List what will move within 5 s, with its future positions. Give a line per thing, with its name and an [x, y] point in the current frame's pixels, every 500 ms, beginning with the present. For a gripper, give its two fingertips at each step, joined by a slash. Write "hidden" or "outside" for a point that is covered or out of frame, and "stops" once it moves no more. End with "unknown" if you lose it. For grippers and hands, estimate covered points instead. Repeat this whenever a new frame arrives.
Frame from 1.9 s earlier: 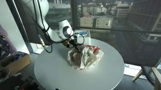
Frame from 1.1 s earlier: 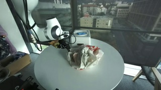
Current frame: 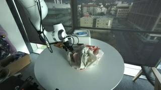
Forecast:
gripper: [72, 53]/[67, 51] [71, 56]/[68, 55] [69, 57]/[69, 56] [68, 54]/[67, 54] [65, 50]/[64, 50] [66, 54]/[62, 52] [71, 53]/[64, 50] [71, 53]/[65, 50] [72, 53]/[66, 50] [69, 55]/[63, 52] [71, 57]/[65, 54]

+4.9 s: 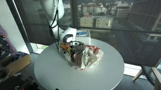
white and red plastic bag: [84, 57] [84, 57] [83, 57] [83, 57] [82, 56] [80, 55] [78, 53] [75, 53] [72, 54] stops
gripper: [71, 57]/[65, 54] [68, 57]/[64, 54] [66, 56]/[65, 56] [66, 54]/[65, 53] [65, 49]/[65, 48] [65, 44]/[64, 43] [61, 39]/[60, 38] [57, 36]/[56, 36] [63, 42]/[58, 39] [70, 46]/[61, 42] [75, 51]/[68, 46]

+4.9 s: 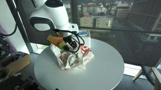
gripper: [74, 49]/[66, 44] [76, 63]/[70, 58] [75, 72]/[71, 66] [76, 68]/[73, 63] [77, 67]/[75, 62] [78, 66]/[76, 61] [81, 63]/[78, 59] [83, 67]/[80, 63] [83, 68]/[82, 66] [82, 68]/[82, 68] [79, 69]/[79, 69]

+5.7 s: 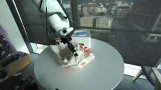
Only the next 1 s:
gripper: [77, 56]/[77, 56] [76, 51]/[75, 51] [72, 48]/[71, 47]

